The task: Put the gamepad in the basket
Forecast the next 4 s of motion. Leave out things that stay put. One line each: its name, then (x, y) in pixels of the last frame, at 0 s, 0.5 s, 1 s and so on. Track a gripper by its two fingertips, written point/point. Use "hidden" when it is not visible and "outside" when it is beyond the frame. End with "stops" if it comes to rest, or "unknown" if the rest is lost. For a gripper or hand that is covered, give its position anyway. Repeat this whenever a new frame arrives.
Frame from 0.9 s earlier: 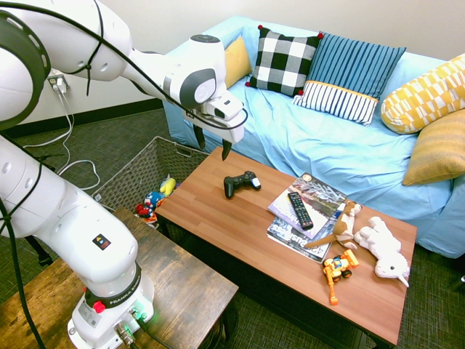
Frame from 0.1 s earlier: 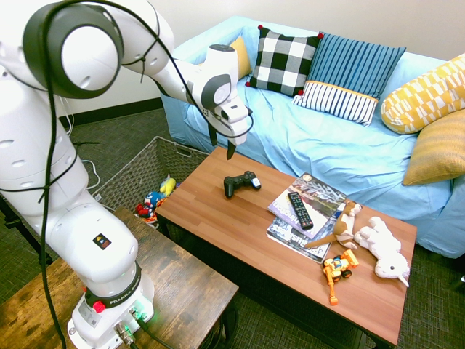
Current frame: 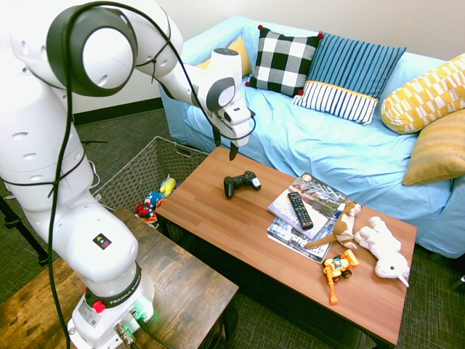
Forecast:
black gamepad: (242, 182) (242, 182) (242, 182) (242, 182) (242, 182) (240, 177) (239, 170) (203, 146) (169, 152)
gripper: (232, 158)/(220, 145) (240, 164)/(230, 151) (242, 173)/(234, 161) (242, 182)/(235, 171) (244, 188)/(238, 177) (243, 187)/(238, 177) (240, 174)/(234, 167) (210, 147)/(202, 141) (173, 150)/(164, 147)

